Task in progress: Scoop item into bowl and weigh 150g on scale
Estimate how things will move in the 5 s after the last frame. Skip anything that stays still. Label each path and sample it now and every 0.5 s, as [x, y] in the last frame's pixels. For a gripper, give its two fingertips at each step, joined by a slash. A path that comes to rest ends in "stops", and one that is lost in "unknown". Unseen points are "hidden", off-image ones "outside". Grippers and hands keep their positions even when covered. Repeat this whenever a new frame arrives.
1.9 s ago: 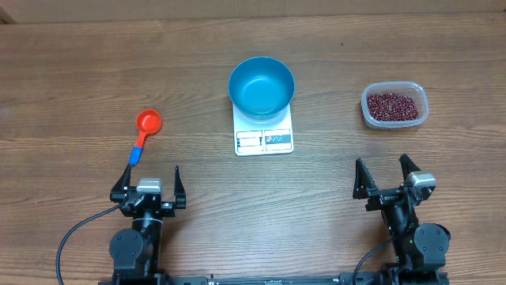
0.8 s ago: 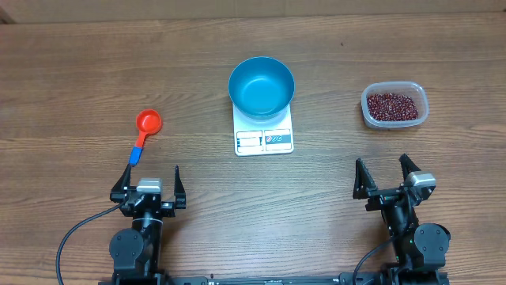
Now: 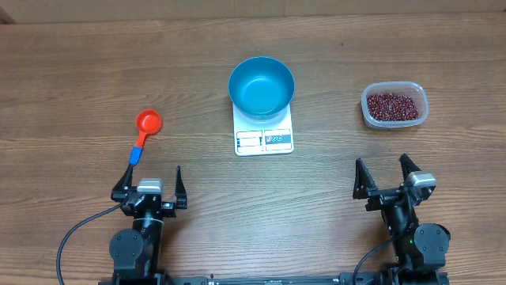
red scoop with blue handle: [145, 133] [145, 133] [145, 133] [145, 133] [145, 133] [145, 133] [145, 133] [145, 130] [153, 128] [163, 91] [222, 83]
robot's left gripper: [134, 166]/[177, 168] [133, 163]/[178, 165] [130, 160]/[176, 162] [134, 130]/[180, 136] [144, 76]/[187, 81] [133, 85]/[160, 88] [136, 105]/[154, 108] [141, 114]/[157, 116] [148, 115]/[148, 115] [155, 81]/[156, 81] [219, 76]/[219, 75]

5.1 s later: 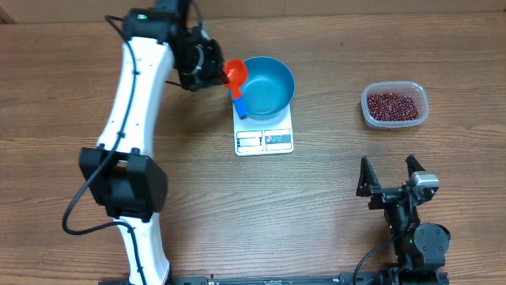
red scoop with blue handle: [236, 84] [259, 86] [282, 89] [305, 91] [308, 92] [310, 92] [312, 92] [314, 92] [314, 92] [316, 94] [319, 97]
robot's left gripper: [227, 79]/[227, 79] [263, 90]/[264, 90] [269, 82]/[269, 82] [280, 89]/[280, 88] [285, 92]/[285, 91] [287, 93]/[287, 93] [289, 95]/[290, 94] [292, 96]/[292, 96] [292, 96]/[293, 95] [293, 95]/[293, 95] [289, 108]/[307, 87]
robot's right gripper: [365, 159]/[407, 157] [340, 173]/[374, 156] [334, 141]/[360, 127] [323, 109]/[334, 107] [328, 99]/[333, 102] [320, 99]/[324, 100] [318, 99]/[320, 100] stops

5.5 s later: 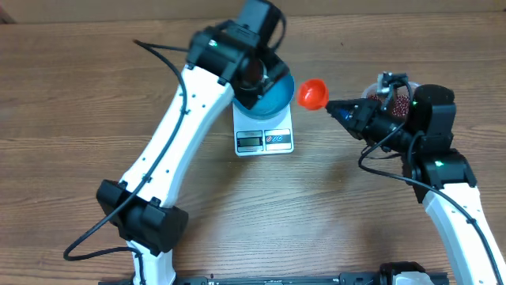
red scoop with blue handle: [323, 100] [353, 112] [399, 76] [417, 81] [434, 86] [431, 86] [425, 91] [418, 97] [410, 103] [402, 107] [397, 108]
robot's left gripper: [257, 93]/[277, 73] [217, 68]/[243, 57] [165, 56]/[198, 45] [160, 54]/[199, 48] [158, 58]/[204, 52] stops
robot's right gripper: [329, 107]/[329, 107] [359, 115]/[359, 115] [400, 79]/[400, 79] [441, 85]/[441, 85] [437, 89]/[437, 89] [431, 86]/[431, 86] [421, 97]/[421, 97] [427, 96]/[427, 96] [409, 111]/[409, 111] [393, 116]/[393, 116] [387, 116]/[387, 116]

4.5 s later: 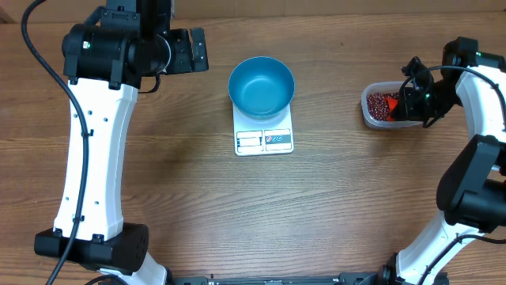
red scoop with blue handle: [401, 108] [397, 108] [394, 108] [401, 107] [407, 105] [404, 103] [377, 94] [320, 79] [302, 80] [343, 74] [410, 76]
robot's right gripper: [392, 116]/[392, 116] [387, 115]/[387, 115] [392, 114]/[392, 114] [402, 111]/[402, 111] [410, 111]/[410, 111] [409, 109]/[409, 109] [383, 100]/[383, 100] [324, 82]/[324, 82] [306, 85]/[306, 85] [342, 83]/[342, 83] [427, 84]/[427, 84]

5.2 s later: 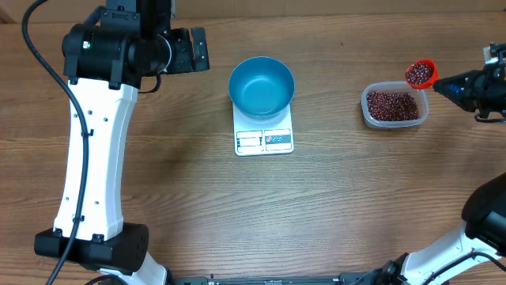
robot's left gripper: [160, 58]/[206, 51] [214, 84]/[215, 84] [283, 120]/[283, 120] [287, 140]/[287, 140] [274, 135]/[274, 135] [272, 132]/[272, 132] [270, 135]/[270, 135] [272, 138]/[272, 138] [271, 138]/[272, 138] stops

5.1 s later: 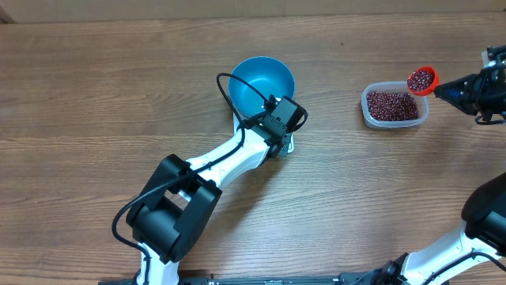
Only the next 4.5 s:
robot's left gripper: [269, 135]/[269, 135] [271, 136]/[271, 136] [269, 136]/[269, 136] [267, 139]/[268, 139] [287, 117]/[287, 117] [254, 125]/[254, 125] [231, 134]/[232, 134] [230, 147]/[238, 152] [220, 142]/[254, 161] [221, 143]/[254, 162]

